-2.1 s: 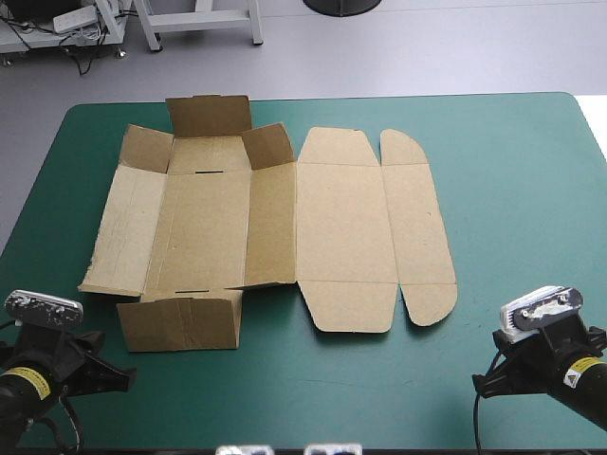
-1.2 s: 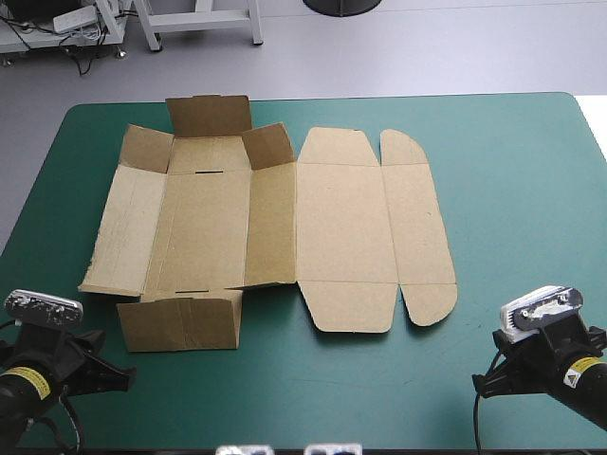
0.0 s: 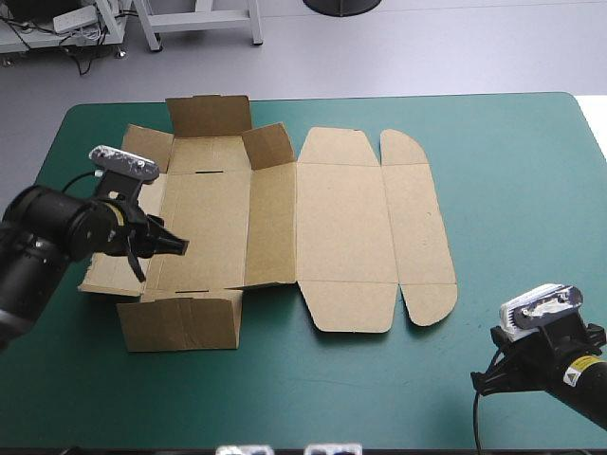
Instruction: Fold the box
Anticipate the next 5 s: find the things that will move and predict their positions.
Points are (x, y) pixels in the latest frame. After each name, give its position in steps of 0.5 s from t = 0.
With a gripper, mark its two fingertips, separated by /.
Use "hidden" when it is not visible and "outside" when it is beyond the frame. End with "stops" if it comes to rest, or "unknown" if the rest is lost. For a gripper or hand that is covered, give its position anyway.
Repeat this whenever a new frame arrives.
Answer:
brown cardboard box: (268, 225) (268, 225) (268, 225) (268, 225) (268, 225) (270, 224) (271, 224) (273, 224) (278, 223) (288, 223) (302, 216)
left gripper: (156, 219)/(162, 224) (136, 203)/(136, 213) (116, 236)/(86, 247) (101, 233)/(75, 248) (115, 236)/(90, 249) (140, 235)/(114, 245) (151, 234)/(124, 243) (153, 244)/(128, 251) (156, 246)/(138, 249) (158, 235)/(150, 237) (175, 183)/(169, 186)
right gripper: (491, 330)/(539, 310) (489, 329)/(537, 309) (489, 331)/(537, 310) (489, 332)/(537, 311) (489, 332)/(536, 312) (488, 334)/(535, 313) (487, 333)/(534, 313) (487, 330)/(534, 310) (487, 328)/(534, 308) (487, 328)/(534, 308) (488, 305)/(518, 292)

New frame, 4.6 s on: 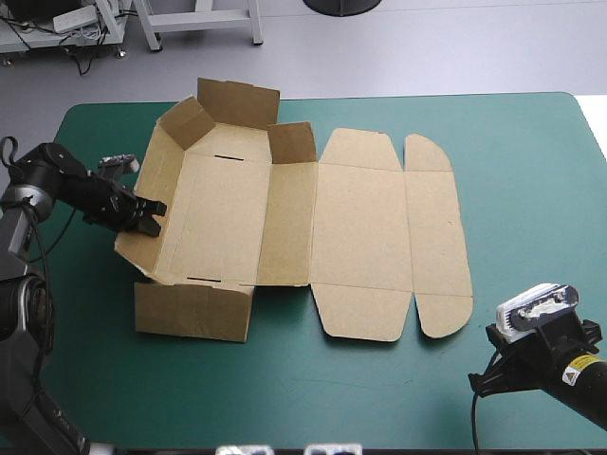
brown cardboard box: (290, 223) (304, 214) (315, 217) (308, 275) (303, 320) stops
left gripper: (158, 233)/(152, 235) (178, 172)/(173, 175) (200, 129)/(196, 133) (231, 169)/(229, 175) (257, 202)/(257, 208) (260, 203)/(260, 210) (258, 201)/(258, 208) (259, 199)/(259, 206) (261, 193)/(261, 199) stops
right gripper: (487, 328)/(534, 308) (489, 300)/(514, 289) (489, 267)/(497, 263) (484, 209)/(490, 205) (474, 162)/(480, 158) (451, 157)/(455, 152) (427, 155)/(432, 150) (419, 156)/(423, 152) (427, 168)/(432, 164) (429, 194)/(432, 189) (423, 226)/(427, 222)

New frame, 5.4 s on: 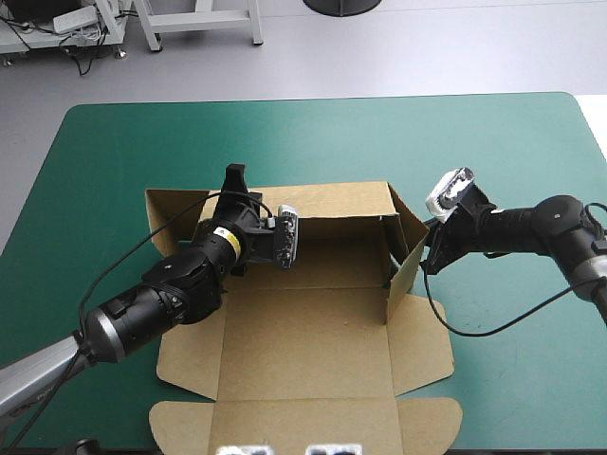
brown cardboard box: (301, 322) (299, 326) (297, 329) (297, 329) (297, 330) (297, 330) (296, 330) (296, 331) (299, 338) (306, 342) (337, 331)
left gripper: (260, 203)/(260, 209) (261, 207)/(261, 213) (262, 210)/(262, 217) (263, 212)/(263, 219) (263, 213)/(263, 220) (264, 214)/(264, 221) (264, 214)/(264, 222) (263, 215)/(263, 234) (261, 222)/(261, 270) (261, 232)/(268, 279) (252, 209)/(264, 264)
right gripper: (421, 242)/(423, 236) (415, 257)/(417, 251) (408, 272)/(411, 266) (392, 269)/(395, 264) (376, 267)/(379, 261) (367, 262)/(369, 257) (373, 256)/(378, 249) (381, 251)/(398, 242) (378, 252)/(394, 243) (379, 251)/(393, 242) (400, 234)/(408, 228)

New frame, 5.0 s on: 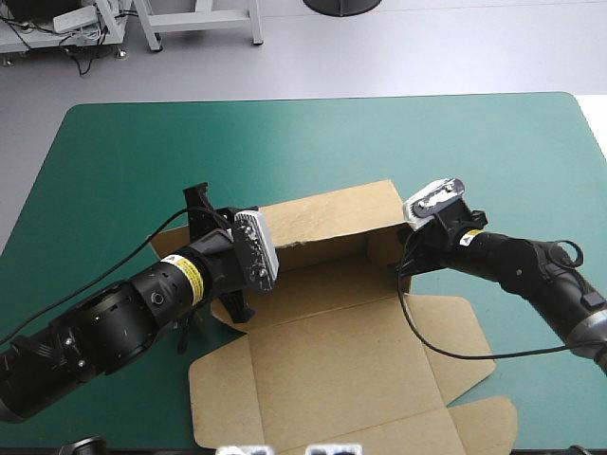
brown cardboard box: (335, 332) (355, 323) (355, 319) (368, 303) (364, 300) (360, 296) (358, 295) (358, 296) (367, 305) (398, 231) (384, 207)
left gripper: (255, 209)/(267, 264) (225, 209)/(237, 255) (115, 190)/(127, 191) (80, 187)/(91, 189) (84, 187)/(94, 190) (87, 188)/(98, 191) (93, 188)/(103, 191) (95, 190)/(105, 194) (99, 190)/(110, 193) (106, 184)/(117, 188) (156, 191)/(163, 197)
right gripper: (397, 235)/(406, 229) (427, 220)/(434, 215) (434, 212)/(441, 208) (403, 159)/(411, 158) (400, 178)/(416, 172) (396, 196)/(422, 186) (386, 208)/(415, 197) (389, 210)/(408, 203) (390, 204)/(398, 199) (460, 149)/(466, 145) (483, 114)/(487, 108)

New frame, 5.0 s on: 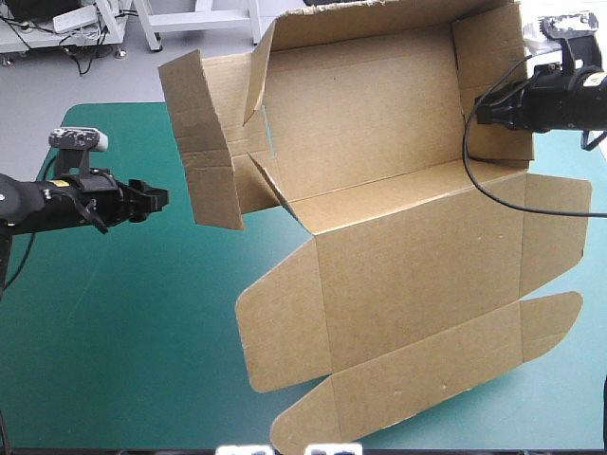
brown cardboard box: (384, 207) (367, 210) (358, 228) (364, 237) (340, 243) (324, 247) (328, 303) (323, 308) (318, 310) (319, 312) (336, 312)
left gripper: (155, 191)/(161, 197) (216, 181)/(218, 187) (238, 158)/(239, 164) (236, 149)/(237, 156) (234, 164)/(235, 171) (249, 162)/(249, 170) (234, 207)/(234, 215) (233, 214)/(229, 220) (232, 218)/(225, 223) (233, 225)/(222, 229) (239, 239)/(223, 239)
right gripper: (484, 114)/(487, 108) (461, 119)/(465, 114) (432, 130)/(436, 126) (421, 136)/(426, 131) (395, 144)/(400, 140) (382, 153)/(388, 150) (368, 196)/(375, 193) (367, 201)/(375, 198) (367, 204)/(375, 202) (369, 206)/(377, 204) (376, 208)/(384, 206)

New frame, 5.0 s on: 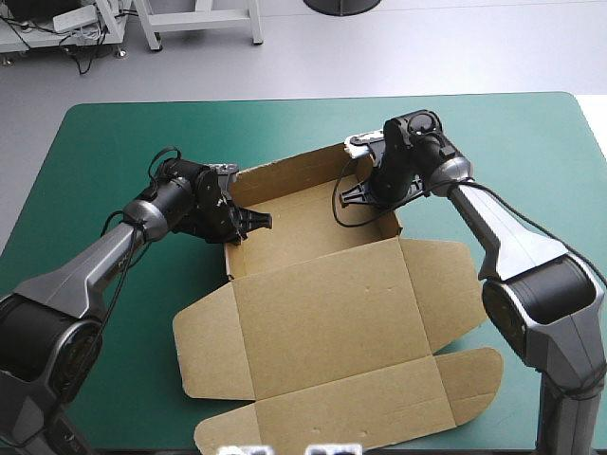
brown cardboard box: (337, 312) (325, 321) (313, 324) (312, 325) (327, 330) (324, 329) (324, 329) (324, 329) (324, 330) (354, 327) (384, 302)
left gripper: (239, 240)/(223, 240) (241, 240)/(227, 239) (240, 234)/(229, 233) (239, 236)/(227, 234) (249, 232)/(210, 227) (220, 203)/(190, 208) (162, 200)/(152, 227) (85, 293)/(105, 302) (59, 327)/(89, 330) stops
right gripper: (377, 209)/(384, 206) (381, 223)/(389, 221) (381, 233)/(390, 231) (379, 235)/(390, 233) (348, 231)/(403, 224) (359, 209)/(405, 196) (372, 201)/(409, 186) (363, 211)/(400, 194) (362, 221)/(390, 208) (377, 218)/(390, 211) (402, 193)/(410, 189)

